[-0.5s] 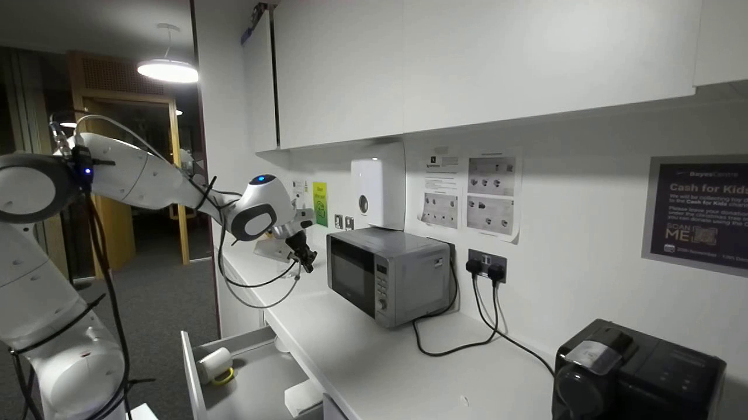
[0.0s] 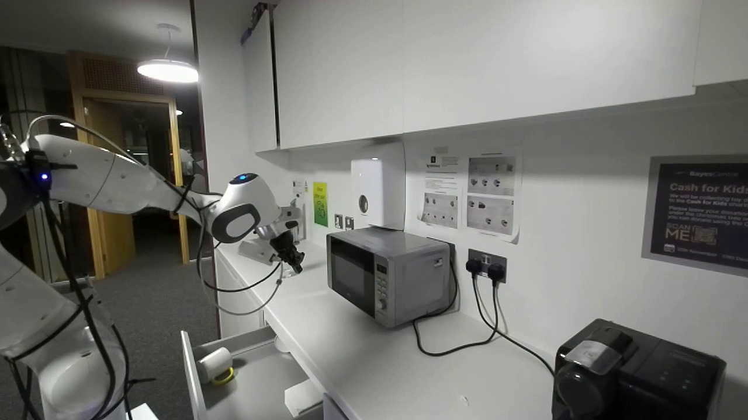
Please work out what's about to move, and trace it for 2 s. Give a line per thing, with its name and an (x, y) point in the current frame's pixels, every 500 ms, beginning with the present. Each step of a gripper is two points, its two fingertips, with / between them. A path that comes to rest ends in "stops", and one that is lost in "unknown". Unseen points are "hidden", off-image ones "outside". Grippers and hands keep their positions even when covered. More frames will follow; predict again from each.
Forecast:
gripper: (300, 272)/(300, 272) (292, 271)/(292, 271) (292, 272)/(283, 269) (294, 272)/(277, 265) (294, 272)/(276, 264)

